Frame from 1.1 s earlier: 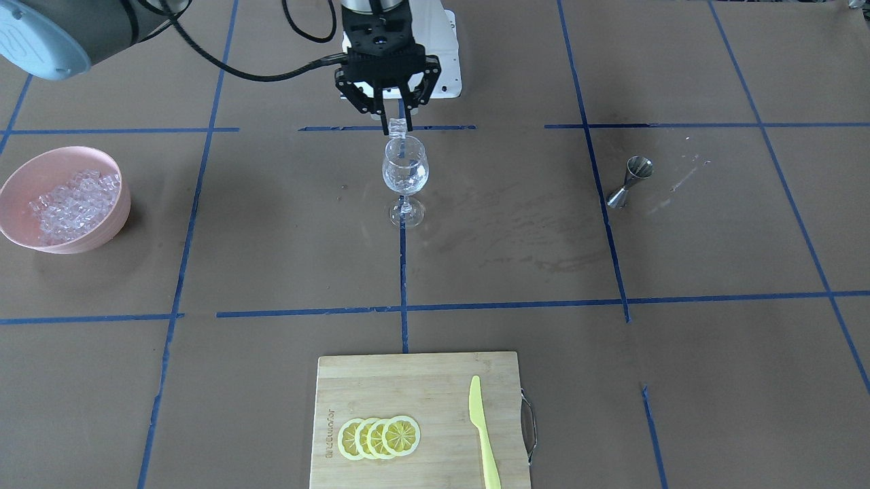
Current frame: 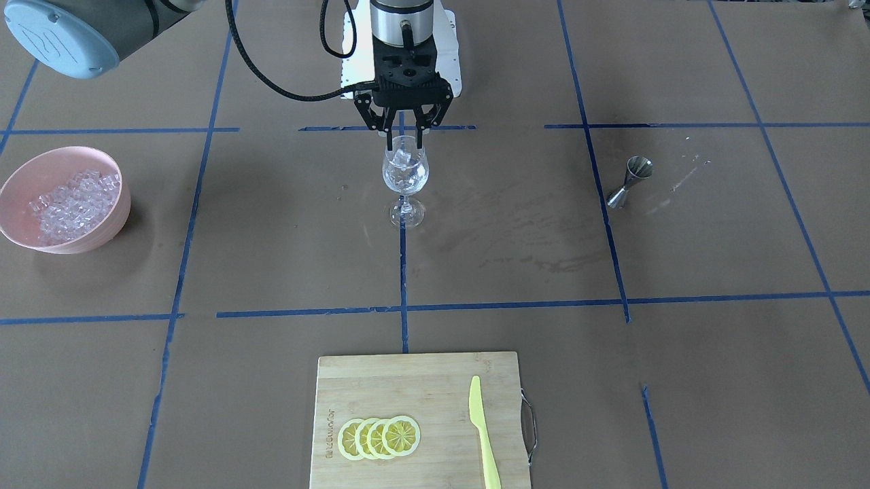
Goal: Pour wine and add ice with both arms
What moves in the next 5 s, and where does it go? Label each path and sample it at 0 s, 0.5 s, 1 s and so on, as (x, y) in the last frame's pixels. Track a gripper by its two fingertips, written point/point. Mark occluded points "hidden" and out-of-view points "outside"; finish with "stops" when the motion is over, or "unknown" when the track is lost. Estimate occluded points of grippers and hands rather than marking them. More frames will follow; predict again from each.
clear ice cube: (404, 145) (405, 160) (405, 170) stops
robot's right gripper: (418, 144)/(397, 146) (436, 129)/(381, 136) (351, 154)/(289, 165) (176, 198)/(103, 218) outside outside outside outside outside outside outside

